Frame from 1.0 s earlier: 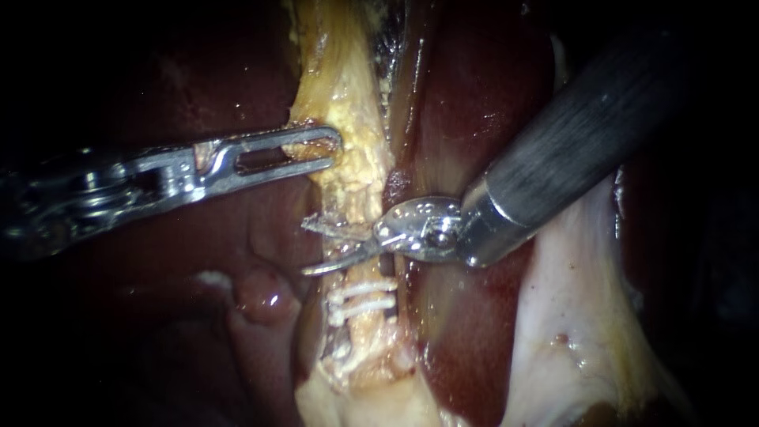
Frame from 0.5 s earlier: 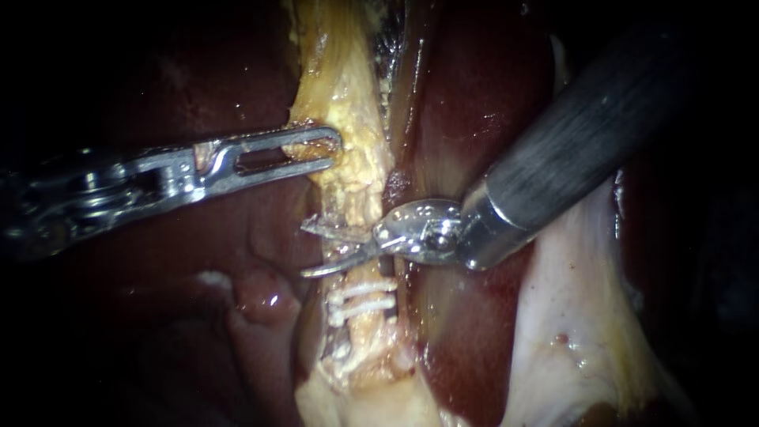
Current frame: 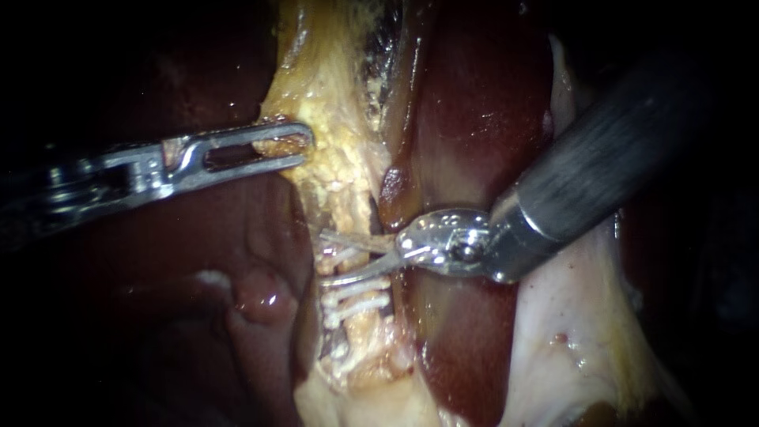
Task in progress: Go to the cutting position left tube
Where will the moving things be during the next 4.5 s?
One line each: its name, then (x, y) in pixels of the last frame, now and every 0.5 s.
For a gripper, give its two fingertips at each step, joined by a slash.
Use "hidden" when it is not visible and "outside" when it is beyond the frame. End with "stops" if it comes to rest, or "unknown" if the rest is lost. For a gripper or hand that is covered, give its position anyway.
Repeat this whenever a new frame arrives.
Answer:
yellowish gallbladder with clipped duct: (336, 154) (325, 154) (314, 154) stops
left gripper: (308, 129)/(304, 160) (282, 134)/(276, 165) (257, 135)/(253, 166) (249, 137)/(244, 168) (247, 138)/(242, 170) (248, 138)/(244, 171) (250, 140)/(246, 172) (251, 138)/(246, 170) (253, 137)/(249, 169) (258, 135)/(253, 167)
right gripper: (321, 283)/(320, 232) (331, 294)/(333, 242) (342, 296)/(340, 243) (338, 297)/(339, 248) (330, 302)/(335, 258) (325, 320)/(336, 278) (308, 321)/(323, 275) (296, 326)/(313, 279) (285, 327)/(304, 282) (281, 325)/(299, 286)

